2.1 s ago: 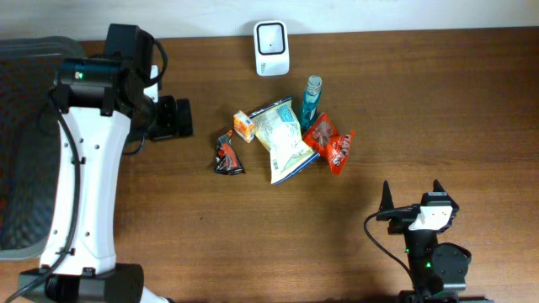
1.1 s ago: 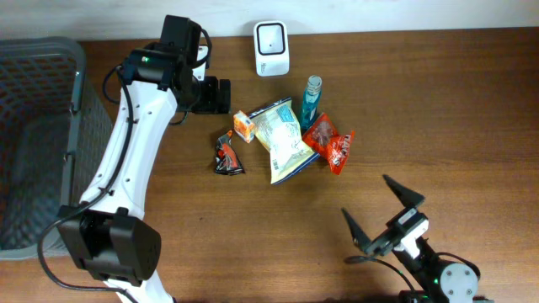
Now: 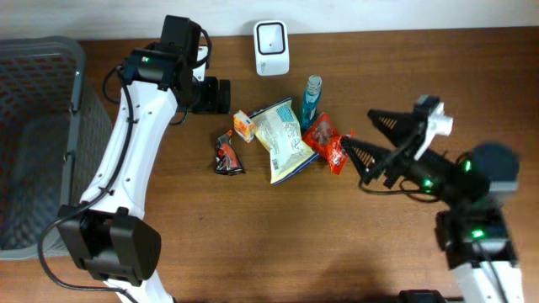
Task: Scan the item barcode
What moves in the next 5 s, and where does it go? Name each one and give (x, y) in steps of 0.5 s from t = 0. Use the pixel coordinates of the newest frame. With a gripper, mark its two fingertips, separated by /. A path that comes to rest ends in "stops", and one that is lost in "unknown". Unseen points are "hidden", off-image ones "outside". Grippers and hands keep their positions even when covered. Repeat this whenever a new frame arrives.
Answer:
teal mouthwash bottle: (311, 103) (311, 103) (311, 103) (311, 103) (319, 107) (336, 122) (350, 130) (357, 120) (354, 123) (340, 136) (340, 136)
red candy bag: (329, 143) (329, 143) (329, 143) (329, 143) (332, 146) (338, 157) (342, 167) (342, 168) (341, 170) (337, 175) (337, 175)
robot's right gripper: (344, 134)/(369, 111) (350, 119)/(379, 112) (308, 89)/(345, 95) (302, 72)/(329, 82) (315, 87)/(332, 92) (342, 122)/(363, 126) (344, 129)/(378, 128) (366, 90)/(397, 92) (371, 119)/(397, 127) (330, 122)/(362, 118) (324, 135)/(353, 124)

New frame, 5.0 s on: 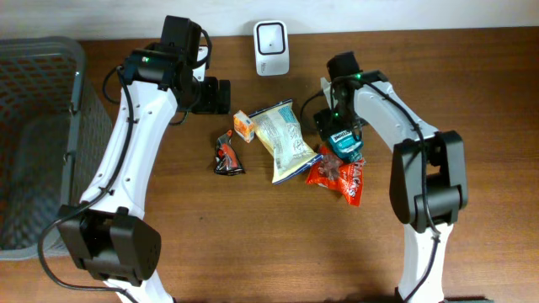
teal mouthwash bottle: (340, 136) (323, 116) (267, 45) (269, 46) (393, 85) (517, 125) (526, 158) (527, 165) stops
red candy bag: (337, 175) (335, 177) (334, 177) (334, 177) (334, 177) (334, 177) (334, 177) (334, 177) (332, 172) (317, 152) (297, 147)
pale yellow snack bag with blue edges: (284, 141) (284, 141) (284, 141) (284, 141) (284, 141) (284, 141) (284, 141) (284, 141) (281, 140) (267, 133) (250, 130)
small orange pack: (244, 126) (244, 126) (244, 126) (244, 126) (244, 126) (244, 126) (244, 126) (244, 126) (244, 126) (239, 127) (221, 127)
black and red packet: (227, 156) (227, 156) (227, 156) (227, 156) (227, 156) (227, 156) (227, 156) (227, 156) (227, 156) (225, 156) (212, 155)
robot's right gripper: (324, 135)/(353, 124) (321, 126)/(341, 121) (253, 38)/(273, 35) (266, 39)/(285, 37) (348, 19)/(368, 24) (522, 108)/(537, 122) outside (392, 90)/(426, 105) (333, 177)/(342, 176) (318, 146)/(321, 147) (287, 151)/(295, 149)

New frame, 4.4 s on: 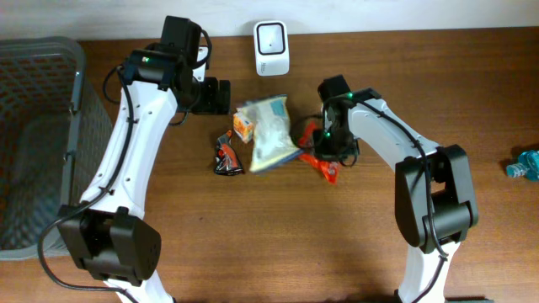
red candy bag: (321, 152) (301, 148) (281, 144) (284, 145) (289, 146) (298, 144) (296, 143) (296, 141) (296, 141) (287, 129) (283, 114)
pale yellow snack bag with blue edges: (270, 133) (253, 131) (236, 129) (234, 129) (232, 130) (227, 130) stops
small orange pack: (243, 127) (225, 127) (207, 126) hidden hidden (196, 124) stops
black and red packet: (227, 156) (214, 155) (201, 154) (201, 154) (200, 154) hidden hidden (184, 148) stops
robot's left gripper: (182, 105)/(225, 104) (182, 105)/(225, 104) (187, 107)/(230, 106) (261, 138)/(261, 138) (263, 148)/(263, 148) (281, 127)/(281, 127) (280, 142)/(280, 142) (225, 100)/(236, 97) (192, 102)/(229, 94) stops
robot's right gripper: (323, 158)/(326, 158) (280, 151)/(285, 150) (289, 132)/(301, 133) (293, 144)/(299, 144) (297, 143)/(301, 143) (312, 148)/(321, 149) (319, 145)/(319, 145) (309, 120)/(327, 115) (299, 148)/(299, 125) (289, 125)/(289, 125) (287, 142)/(314, 121)

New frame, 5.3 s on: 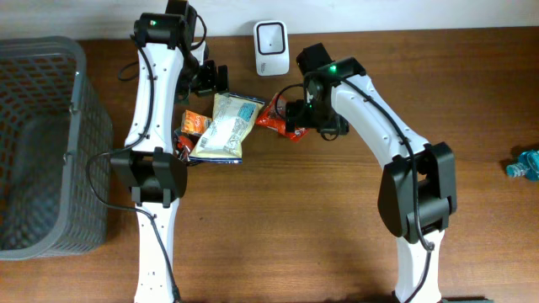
red candy bag: (283, 117) (282, 115) hidden hidden (310, 126) (320, 138) hidden (281, 120) (315, 129) (336, 138) (314, 143)
robot's right gripper: (292, 130)/(328, 132) (292, 155)/(325, 140) (297, 152)/(311, 118) (307, 129)/(310, 122) (316, 90)/(317, 90) (302, 137)/(334, 125) (323, 148)/(324, 148) (279, 113)/(279, 113) (360, 139)/(372, 147) (346, 123)/(347, 123) (292, 143)/(292, 143)

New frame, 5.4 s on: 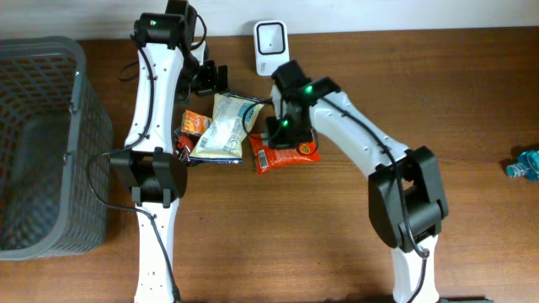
red candy bag: (285, 148) (283, 148) (284, 147) (285, 146) (283, 147) (280, 151) (308, 137) (364, 109) (340, 130) (327, 136) (323, 133)
robot's left gripper: (191, 102)/(229, 94) (191, 102)/(229, 94) (191, 102)/(229, 94) (191, 102)/(229, 94) (220, 109)/(257, 107) (201, 111)/(239, 107) (197, 120)/(235, 118) stops
robot's right gripper: (274, 146)/(274, 146) (274, 143)/(274, 143) (260, 154)/(264, 154) (339, 107)/(373, 119) (306, 124)/(338, 126) (282, 134)/(308, 129) (299, 132)/(300, 132) (382, 93)/(382, 93) (286, 128)/(323, 124) (329, 126)/(356, 148) (319, 127)/(330, 135)

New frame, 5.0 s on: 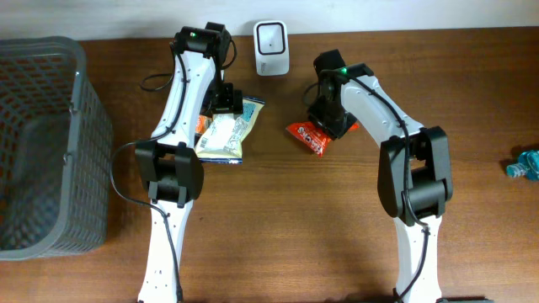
red candy bag: (323, 133) (308, 110) (298, 86) (301, 87) (304, 91) (293, 71) (276, 40) (349, 64) (473, 115) (526, 136) (530, 137)
pale yellow snack bag with blue edges: (227, 129) (227, 129) (227, 129) (227, 129) (227, 129) (227, 129) (227, 129) (227, 129) (227, 129) (231, 130) (238, 132)
robot's right gripper: (319, 127)/(330, 135) (312, 93)/(327, 98) (309, 101)/(309, 102) (297, 67)/(316, 75) (292, 100)/(315, 95) (300, 65)/(305, 64) (273, 36)/(279, 36) (354, 40)/(359, 42) (532, 118)/(537, 123) (531, 101)/outside (390, 78)/(424, 103)

